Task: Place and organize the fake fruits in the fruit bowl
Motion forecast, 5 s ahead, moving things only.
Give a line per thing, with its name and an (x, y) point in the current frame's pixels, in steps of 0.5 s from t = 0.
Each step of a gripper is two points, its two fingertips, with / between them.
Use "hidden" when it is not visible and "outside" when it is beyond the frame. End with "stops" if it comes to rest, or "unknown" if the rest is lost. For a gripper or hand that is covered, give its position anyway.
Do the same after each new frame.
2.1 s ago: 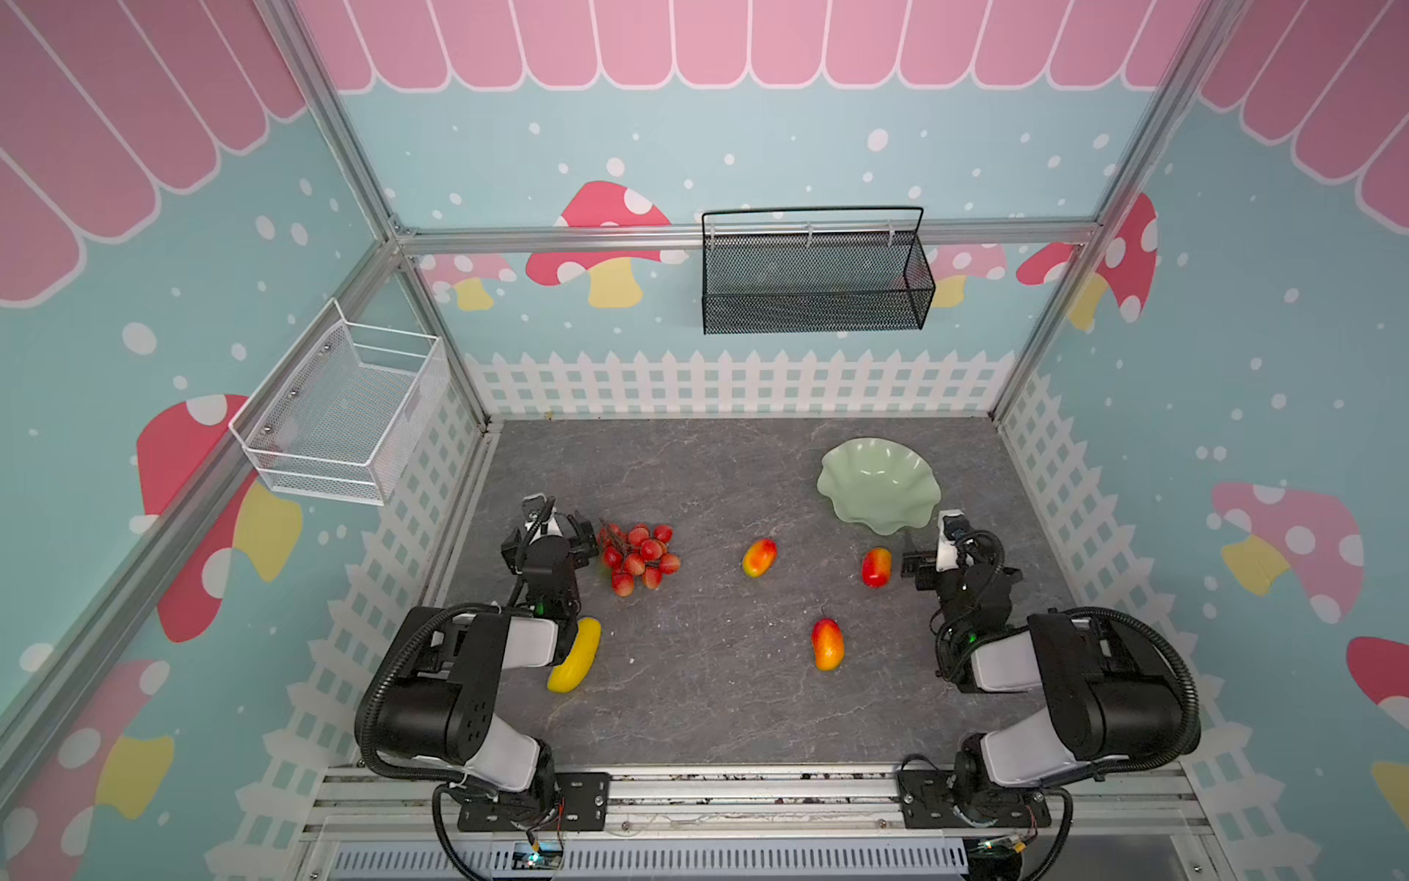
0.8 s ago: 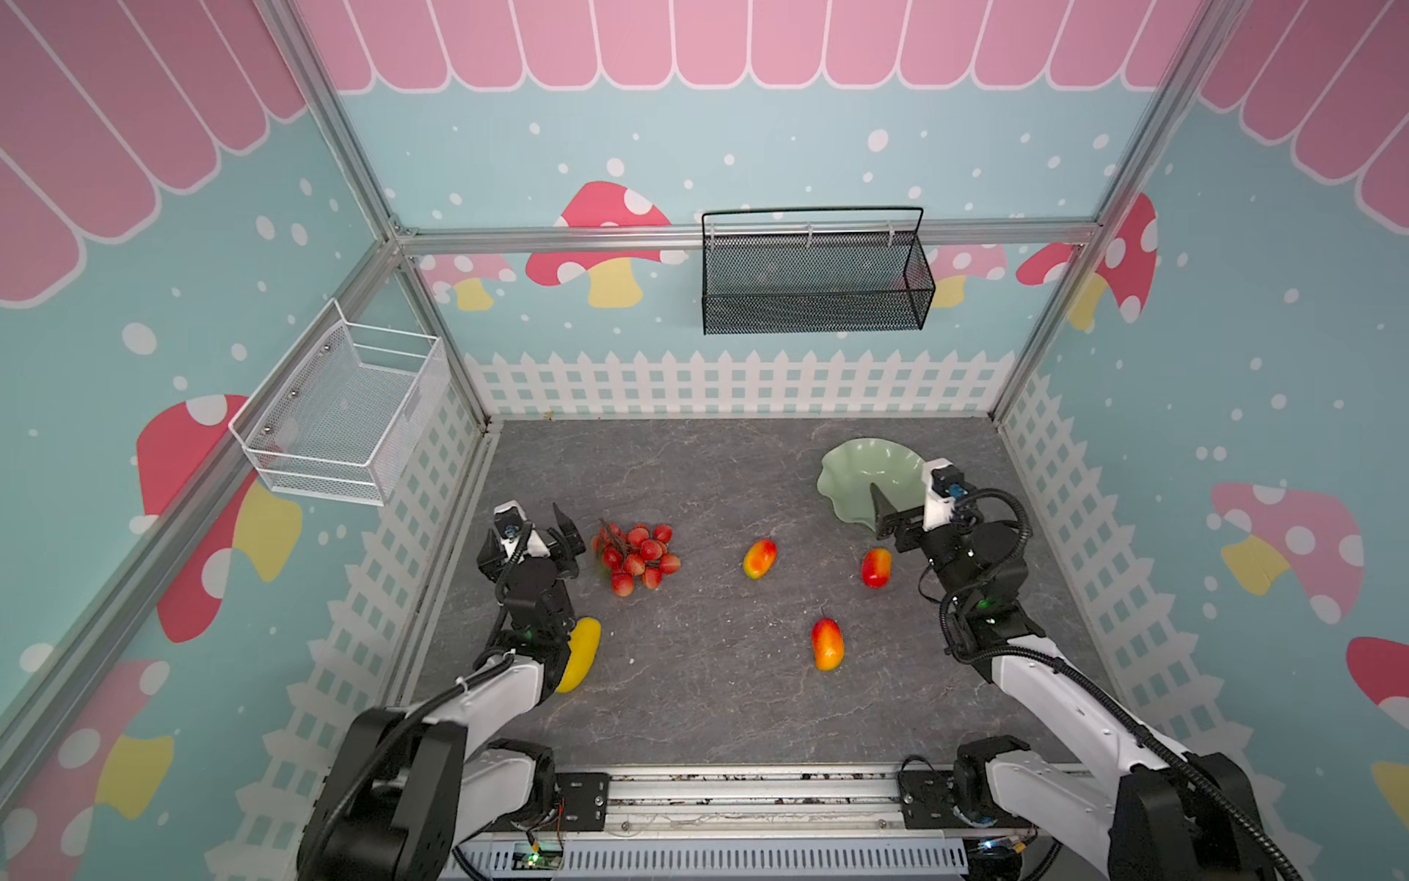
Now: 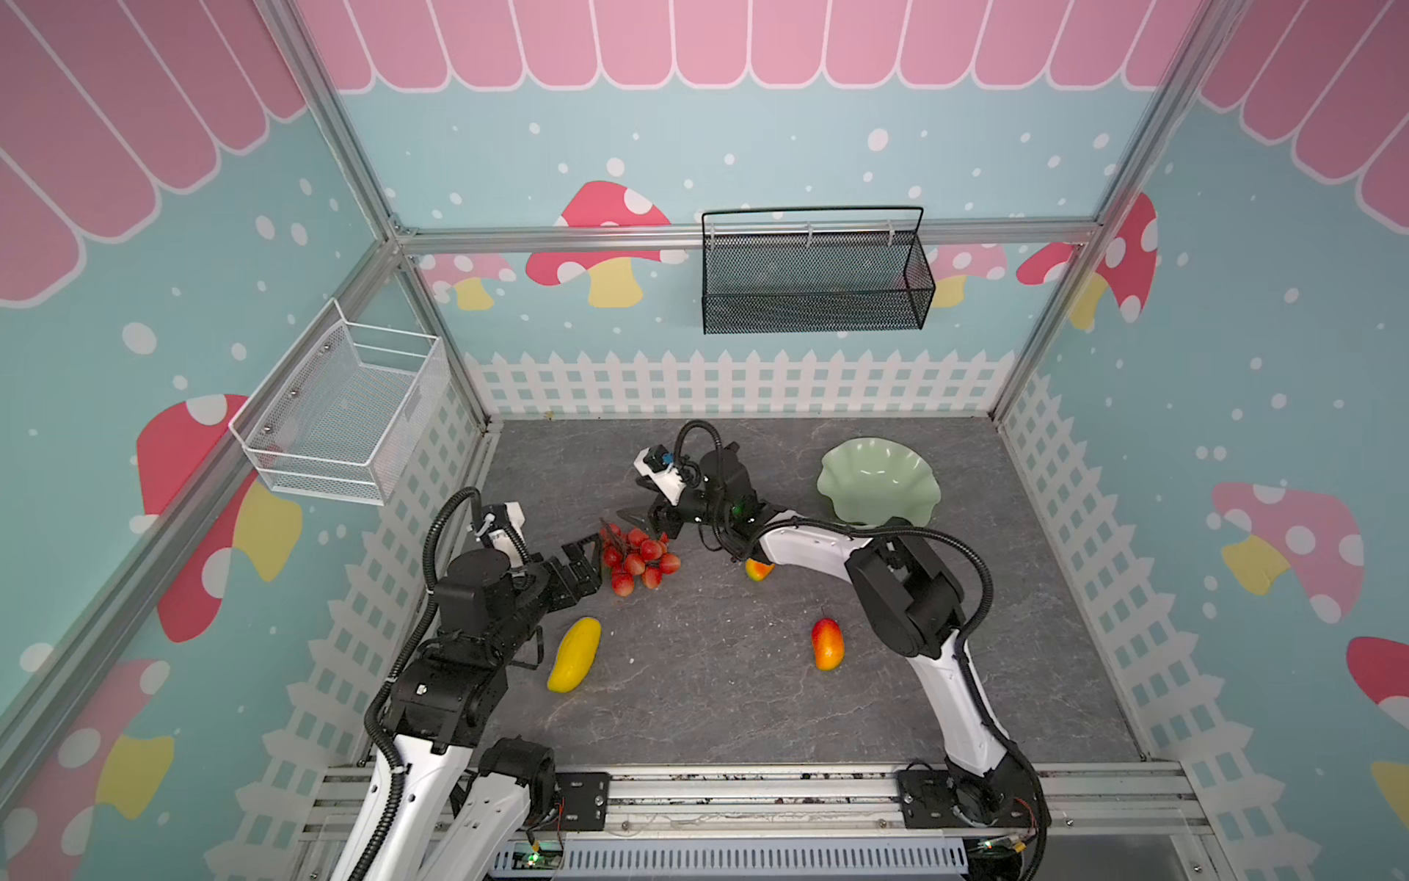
red lychee bunch: (636, 557) (634, 556) (630, 545) (661, 503) (757, 461) (871, 464) (882, 484) (877, 492) stops
robot's left gripper: (543, 556)/(597, 539) (526, 573)/(583, 552) (511, 577)/(569, 553) (533, 567)/(588, 547) (567, 554)/(619, 545) (629, 523)/(676, 526) (674, 521)/(721, 530) (665, 517)/(714, 527) (658, 531)/(709, 539) (723, 549)/(771, 563) (736, 548)/(777, 562)
robot's right gripper: (619, 511)/(637, 481) (591, 530)/(601, 512) (594, 520)/(595, 517) (623, 463)/(625, 460) (750, 401)/(753, 399) (866, 403)/(870, 402) (886, 430)/(890, 430) (873, 446)/(877, 446) (857, 426)/(887, 419) (845, 529)/(885, 521) (851, 560)/(891, 556)

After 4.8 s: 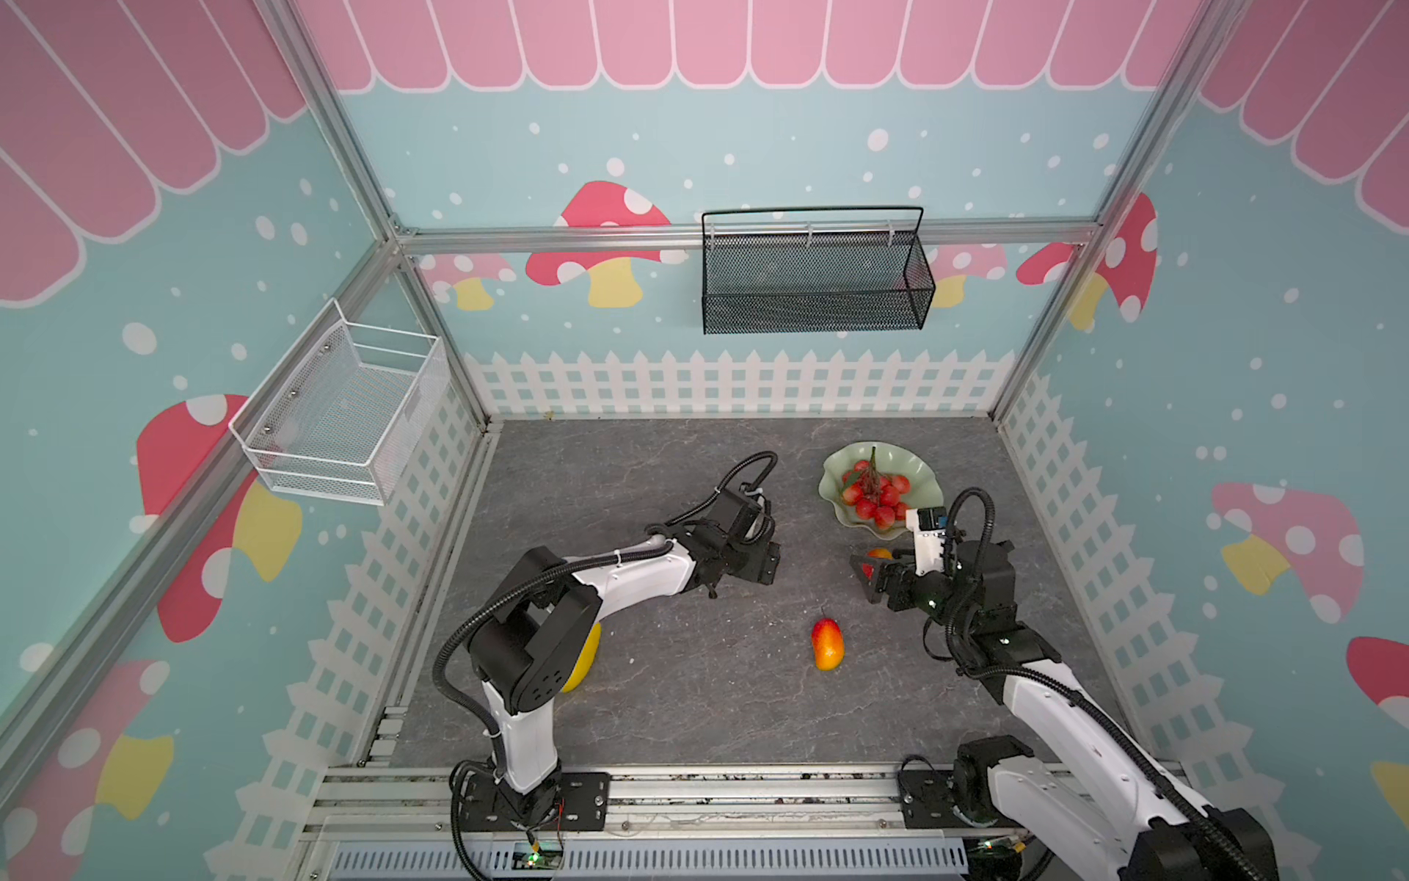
small red-orange mango: hidden hidden (762, 562) (760, 557) hidden hidden (848, 467) hidden (839, 478) stops
robot's left gripper: (732, 546)/(777, 560) (742, 549)/(777, 561) (761, 539)/(786, 548) (774, 518)/(808, 533) (747, 547)/(782, 566) (754, 549)/(775, 560) (828, 457)/(851, 467) (834, 473)/(856, 484) (834, 460)/(865, 476) (781, 476)/(828, 501) (755, 521)/(803, 544)
robot's right gripper: (852, 559)/(893, 553) (851, 561)/(891, 557) (879, 546)/(923, 553) (888, 544)/(929, 552) (884, 546)/(924, 552) (886, 548)/(927, 556) (891, 542)/(930, 549) (891, 539)/(929, 543) (888, 554)/(924, 564) (869, 561)/(901, 569) (866, 563)/(886, 569)

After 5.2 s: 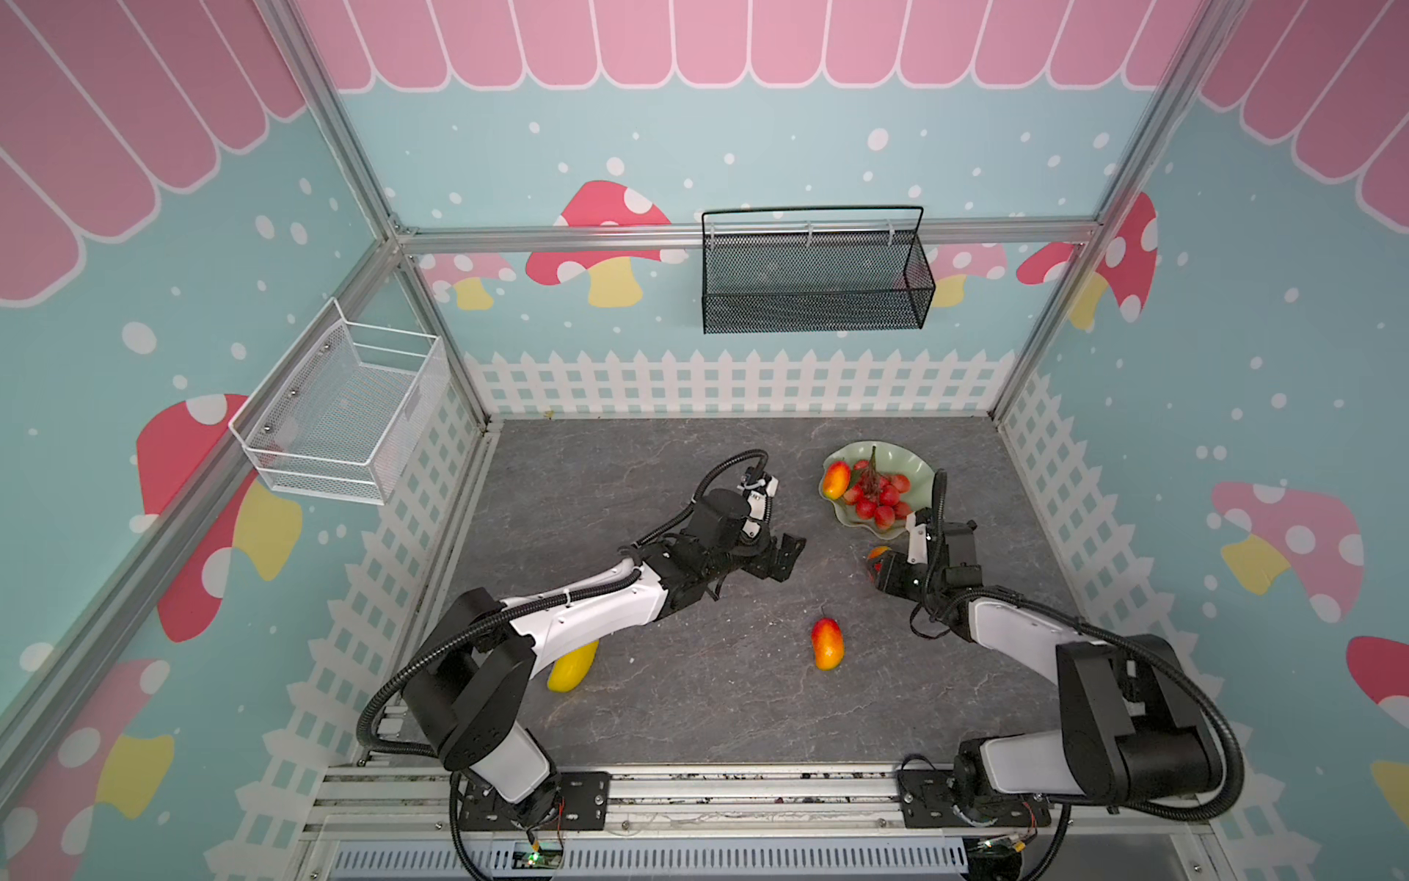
plump red mango: (878, 564) (893, 541) (907, 518) (917, 501) (911, 507) (912, 509) (912, 509) (913, 509) (914, 509) (914, 509) hidden
red-orange mango: (828, 643) (828, 643) (828, 643) (828, 643) (828, 643) (828, 643) hidden hidden hidden (863, 511) (861, 511)
robot's left gripper: (755, 521)/(803, 543) (763, 527)/(812, 550) (802, 609)/(852, 634) (799, 618)/(844, 639) (804, 625)/(847, 646) (809, 631)/(846, 650) (823, 618)/(847, 632) (853, 476)/(871, 495) (860, 484)/(875, 508) (864, 475)/(882, 503) (670, 477)/(725, 484)
robot's right gripper: (871, 565)/(892, 571) (916, 513)/(940, 519) (913, 497)/(936, 502) (910, 497)/(933, 503) (904, 498)/(935, 505) (922, 476)/(959, 483) (906, 558)/(942, 567) (899, 556)/(932, 565) (900, 552)/(934, 560) (901, 552)/(934, 559) (833, 537)/(866, 528)

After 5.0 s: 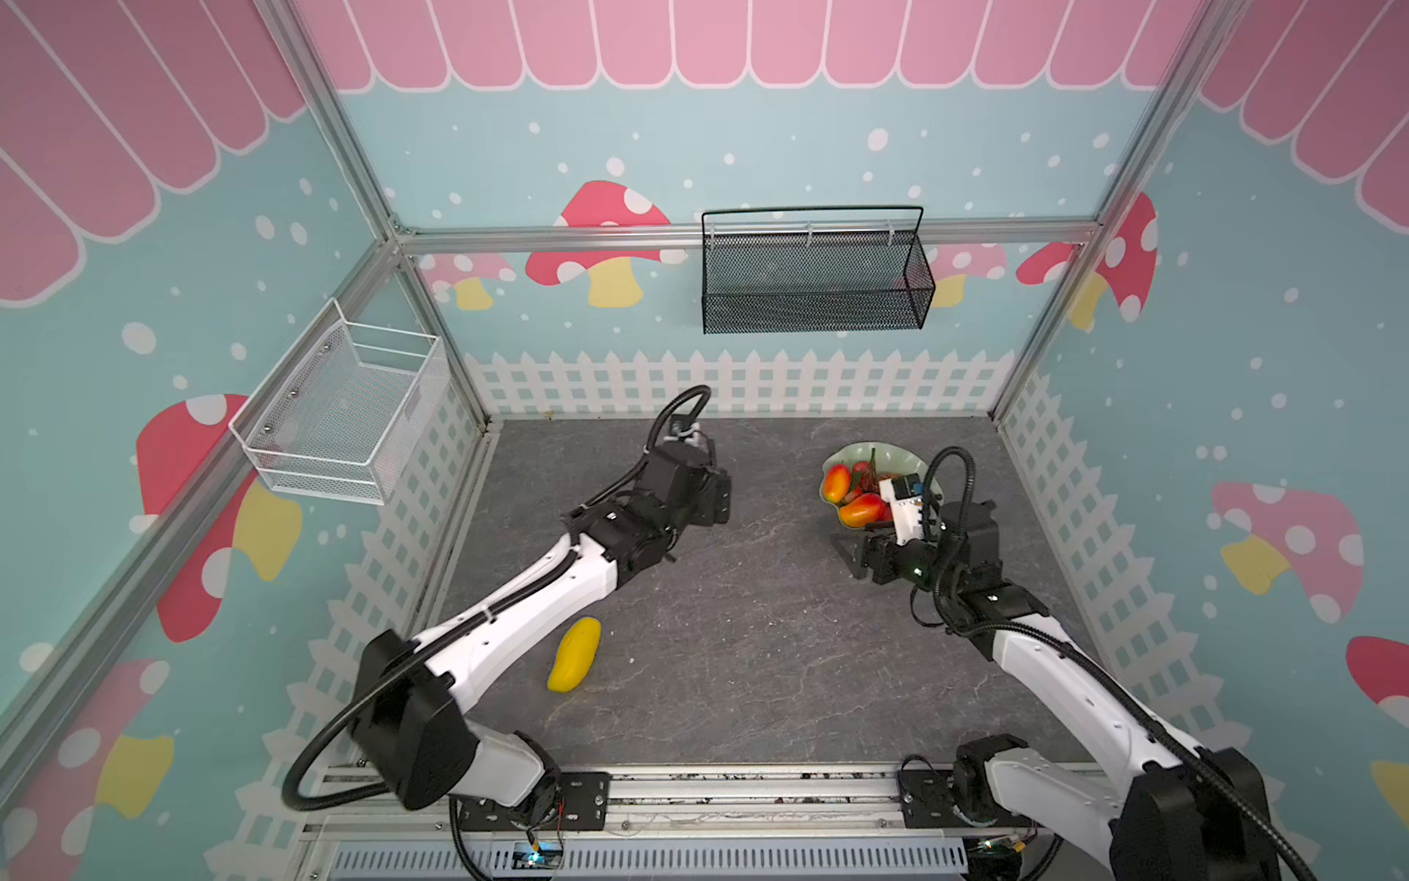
long yellow fruit: (575, 654) (575, 654) hidden hidden hidden hidden (771, 568) (818, 516) (896, 430) (899, 439) (903, 449)
robot's left gripper: (670, 477)/(725, 484) (555, 644)/(614, 625) (573, 660)/(615, 642) (694, 599)/(718, 594) (747, 581)/(787, 575) (697, 578)/(750, 575) (649, 568)/(702, 561) (662, 560)/(713, 555) (731, 508)/(777, 509) stops
robot's right gripper: (833, 537)/(866, 528) (785, 565)/(814, 549) (785, 569)/(814, 554) (787, 571)/(817, 557) (796, 570)/(831, 562) (775, 553)/(809, 547) (747, 565)/(783, 559) (772, 539)/(792, 533) (889, 436)/(910, 425) (901, 453)/(919, 440) (894, 455)/(916, 438)

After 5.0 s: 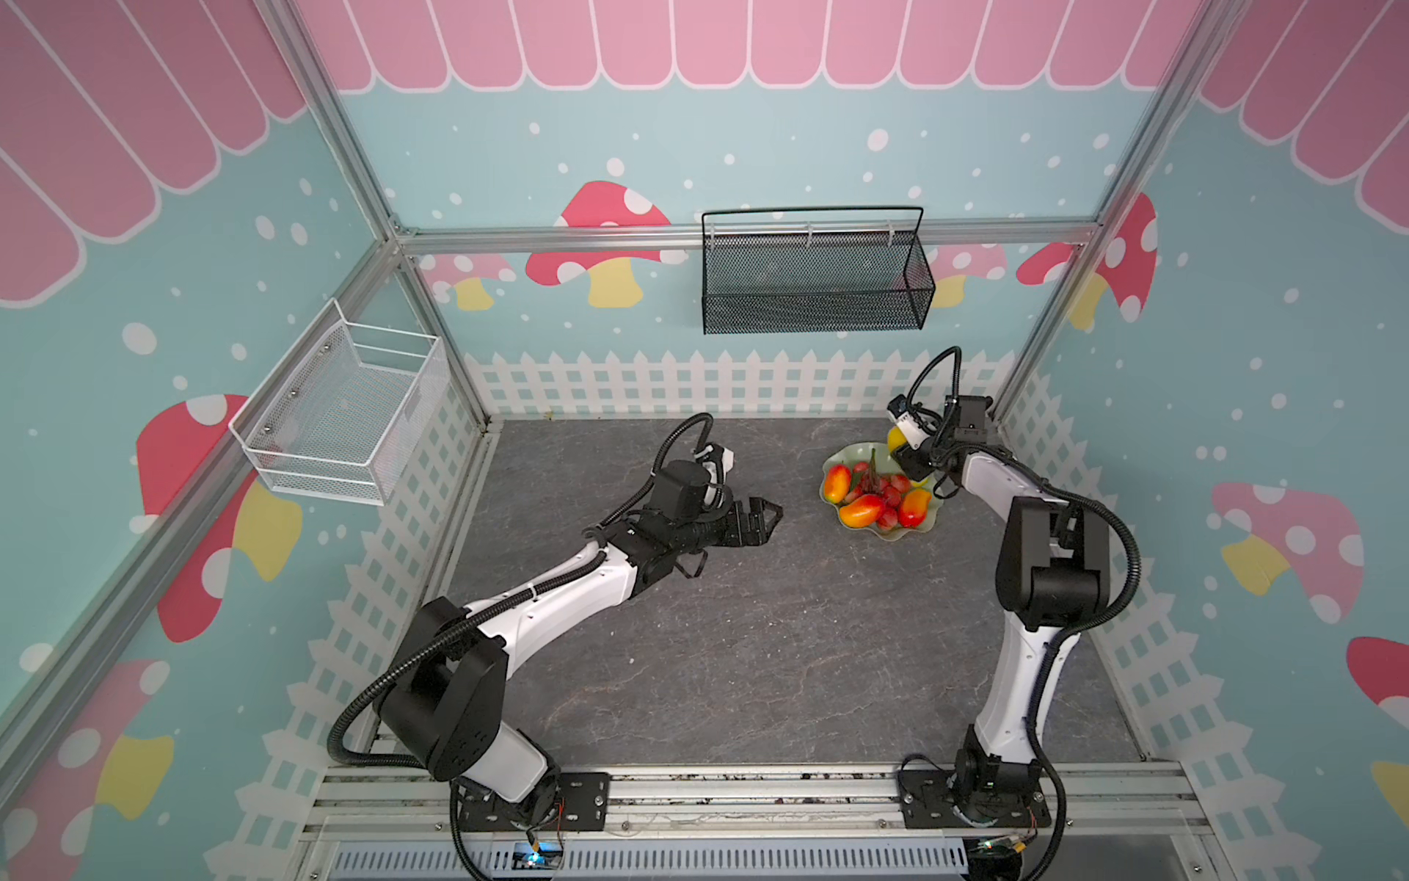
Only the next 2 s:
robot's left gripper: (734, 512)/(780, 513) (724, 507)/(772, 509) (580, 514)/(638, 504) (517, 548)/(574, 535) (526, 530)/(581, 518)
robot's right gripper: (894, 455)/(916, 438) (890, 447)/(920, 426) (921, 498)/(967, 496) (928, 565)/(986, 571) (916, 545)/(974, 544)

